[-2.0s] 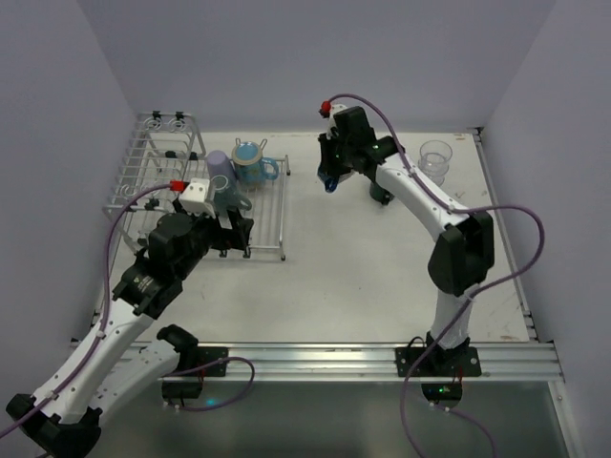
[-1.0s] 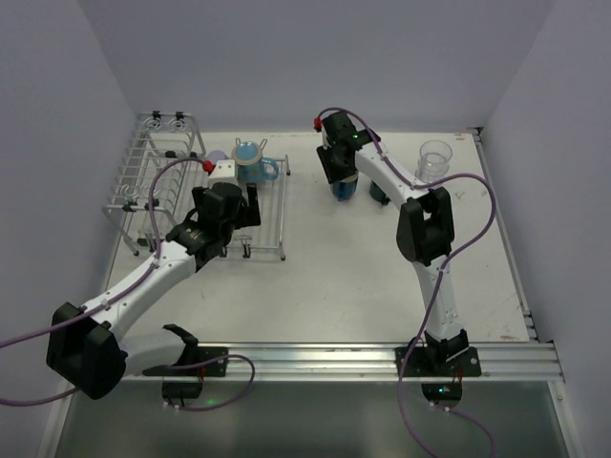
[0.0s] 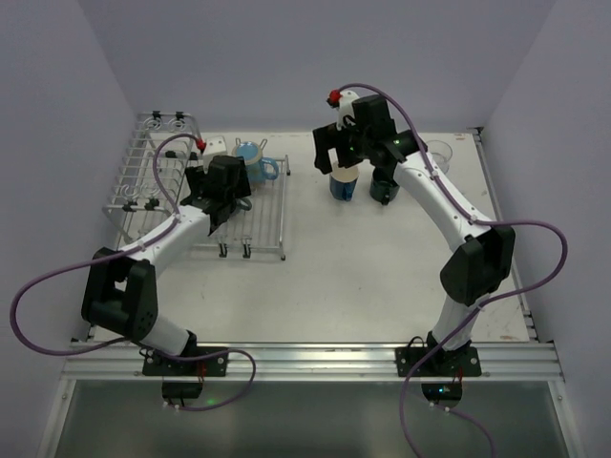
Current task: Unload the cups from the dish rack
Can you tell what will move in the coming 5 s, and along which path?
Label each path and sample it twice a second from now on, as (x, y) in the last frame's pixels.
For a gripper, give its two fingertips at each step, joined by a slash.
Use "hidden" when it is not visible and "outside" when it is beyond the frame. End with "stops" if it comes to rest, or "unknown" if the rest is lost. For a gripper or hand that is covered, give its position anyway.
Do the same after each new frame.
grey-teal mug: (227, 196) (227, 196) (231, 200) (265, 203) (285, 209) (292, 210) (303, 213) (366, 219) (418, 223) (423, 218) (424, 216)
robot's left gripper: (204, 189)/(236, 182) (209, 190)/(235, 185) (206, 192)/(233, 186) (239, 191)/(262, 194) (272, 195)/(286, 204) (280, 196)/(291, 209) (260, 180)/(280, 202) (233, 190)/(263, 206) (230, 212)/(261, 226) (230, 213)/(261, 227) (228, 210)/(260, 219)
robot's right gripper: (317, 164)/(346, 152) (313, 169)/(341, 156) (309, 168)/(336, 160) (303, 198)/(316, 204) (301, 194)/(302, 201) (297, 199)/(296, 200) (308, 202)/(307, 203) (362, 193)/(364, 193) (411, 213)/(414, 213) (411, 210)/(415, 211) (401, 207)/(424, 209)

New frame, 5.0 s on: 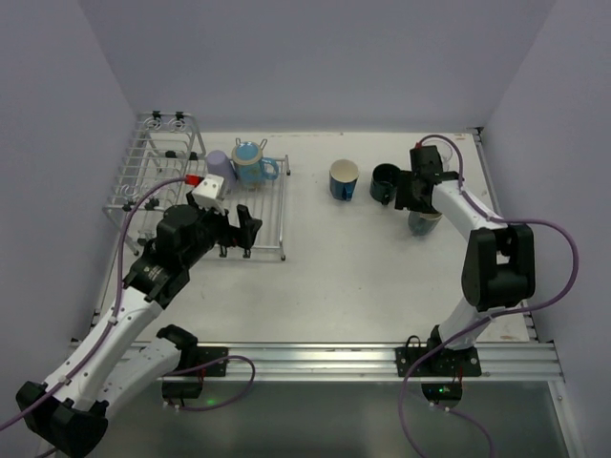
light blue patterned mug with orange interior: (252, 163) (252, 163) (252, 163) (252, 163) (253, 165) (254, 166) (254, 175) (273, 189) (297, 198) (308, 202) (316, 214)
robot's left gripper: (228, 211)/(260, 221) (227, 182)/(261, 180) (231, 152)/(264, 144) (232, 150)/(263, 143) (230, 157)/(260, 149) (232, 159)/(262, 152) (231, 168)/(260, 162) (246, 172)/(272, 169) (280, 182)/(294, 189) (294, 184)/(302, 197) (294, 186)/(302, 205)
robot's right gripper: (402, 208)/(423, 210) (391, 175)/(423, 179) (358, 190)/(388, 188) (350, 193)/(378, 188) (348, 194)/(376, 189) (347, 195)/(375, 189) (345, 191)/(371, 188) (331, 195)/(345, 199) (321, 198)/(326, 208) (317, 196)/(313, 199) (315, 204)/(313, 204)

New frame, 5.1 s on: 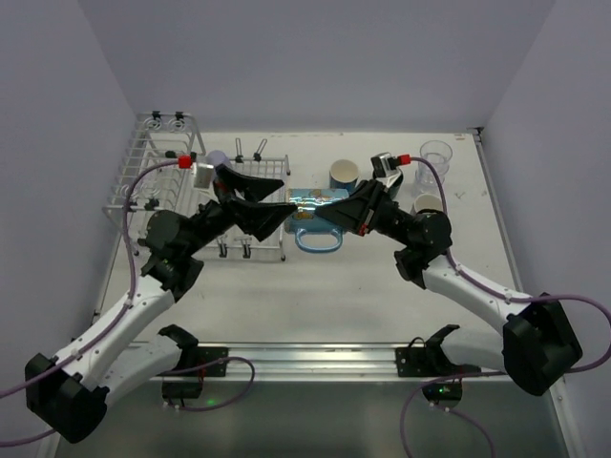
light blue patterned mug with orange interior: (317, 216) (339, 215) (368, 220) (376, 220) stops
lavender cup: (221, 170) (221, 170) (221, 170) (221, 170) hidden hidden hidden hidden (245, 168) (289, 191) (305, 200)
robot's left gripper: (283, 181)/(295, 203) (216, 176)/(250, 187) (204, 205)/(241, 211) (208, 209)/(244, 215) (219, 197)/(255, 200) (210, 176)/(245, 171) (205, 172)/(235, 164) (211, 161)/(231, 156) (220, 159)/(243, 153) (274, 182)/(285, 181) (293, 187)/(298, 188)
robot's right gripper: (317, 208)/(314, 208) (322, 207)/(325, 207) (356, 219)/(361, 219) (361, 217)/(366, 216) (359, 216)/(371, 213) (351, 201)/(382, 196) (339, 204)/(368, 196) (336, 205)/(363, 196) (325, 210)/(345, 206) (315, 207)/(324, 208) (311, 205)/(314, 205)

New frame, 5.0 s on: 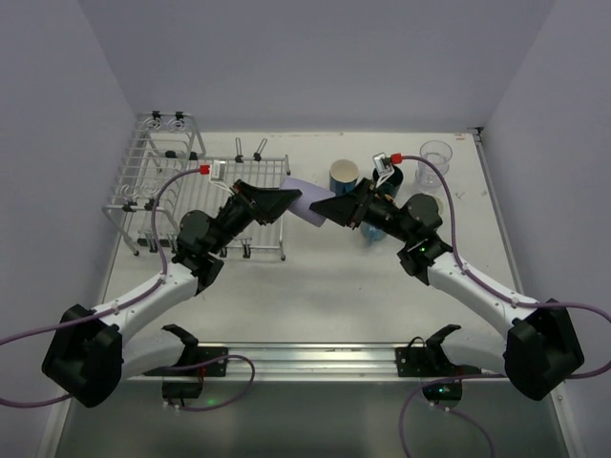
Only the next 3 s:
lavender cup: (306, 200) (317, 198) (345, 212) (334, 226) stops
robot's left gripper: (294, 189)/(300, 191) (282, 191)/(300, 193) (214, 200)/(248, 207) (208, 215)/(244, 222) (208, 214)/(244, 222) (206, 205)/(242, 214) (175, 175)/(214, 190)
robot's right gripper: (311, 204)/(314, 203) (313, 198)/(314, 198) (334, 216)/(337, 215) (322, 232)/(324, 231) (311, 233)/(334, 223) (334, 201)/(370, 189) (428, 196)/(465, 189)

